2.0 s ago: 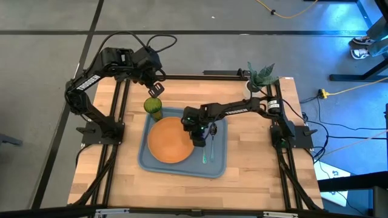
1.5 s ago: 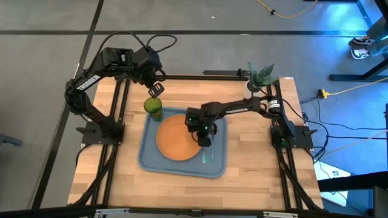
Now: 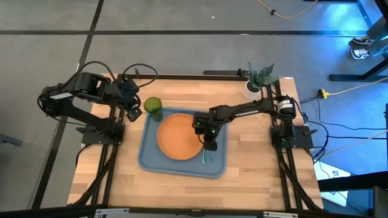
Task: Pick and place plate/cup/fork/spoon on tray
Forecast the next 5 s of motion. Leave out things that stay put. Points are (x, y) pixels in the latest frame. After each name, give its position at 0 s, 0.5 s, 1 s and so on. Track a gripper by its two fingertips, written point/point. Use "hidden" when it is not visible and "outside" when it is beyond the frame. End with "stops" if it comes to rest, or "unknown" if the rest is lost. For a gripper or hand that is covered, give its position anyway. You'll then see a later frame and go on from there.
robot's left gripper: (139, 103)/(139, 103) (139, 103)/(139, 103) (139, 103)/(139, 103) (139, 103)/(139, 103) (139, 103)/(139, 103) (139, 106)/(139, 106) (140, 106)/(140, 106) (139, 106)/(139, 106) (135, 119)/(135, 119) (136, 127)/(136, 127) (137, 126)/(137, 126)
robot's right gripper: (206, 143)/(206, 143) (205, 142)/(205, 142) (205, 144)/(205, 144) (203, 142)/(203, 142) (202, 140)/(202, 140) (201, 140)/(201, 140) (204, 139)/(204, 139) (199, 135)/(199, 135) (207, 132)/(207, 132) (190, 141)/(190, 141) (199, 146)/(199, 146)

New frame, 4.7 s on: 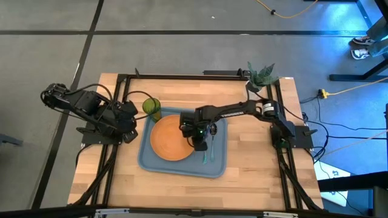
orange plate: (173, 137) (176, 138) (179, 139) (181, 139) (181, 139) (181, 139) (183, 139) (187, 138) stops
blue tray: (183, 142) (183, 142) (183, 142) (183, 142) (183, 142) (183, 142) (186, 141) (190, 140) stops
iridescent fork: (205, 144) (205, 144) (205, 144) (205, 144) (205, 144) (205, 144) (208, 142) (212, 140) stops
metal spoon: (213, 140) (213, 140) (213, 140) (213, 140) (213, 140) (213, 140) (215, 139) (219, 137) stops
robot's left gripper: (136, 126)/(136, 126) (137, 126)/(137, 126) (136, 131)/(136, 131) (142, 150)/(142, 150) (150, 158)/(150, 158) stops
robot's right gripper: (193, 144)/(193, 144) (201, 145)/(201, 145) (201, 132)/(201, 132) (218, 127)/(218, 127) (221, 137)/(221, 137) (220, 137)/(221, 137) (223, 133)/(223, 133) (227, 126)/(227, 126) (226, 118)/(227, 118) (224, 113)/(224, 113) (223, 117)/(223, 117)

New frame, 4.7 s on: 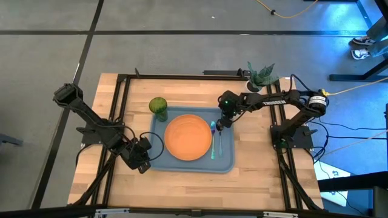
robot's left gripper: (150, 159)/(150, 159) (150, 159)/(150, 159) (150, 158)/(150, 158) (156, 146)/(156, 146) (150, 125)/(150, 125) (135, 111)/(135, 111) (132, 117)/(132, 117) (140, 125)/(140, 125) (141, 130)/(141, 130) (149, 138)/(149, 138) (150, 137)/(150, 137)
robot's right gripper: (223, 113)/(223, 113) (224, 117)/(224, 116) (224, 115)/(225, 114) (226, 117)/(226, 116) (236, 120)/(236, 120) (258, 121)/(258, 121) (261, 120)/(261, 119) (253, 125)/(253, 125) (250, 130)/(250, 130) (248, 137)/(248, 137) (247, 136)/(247, 136)

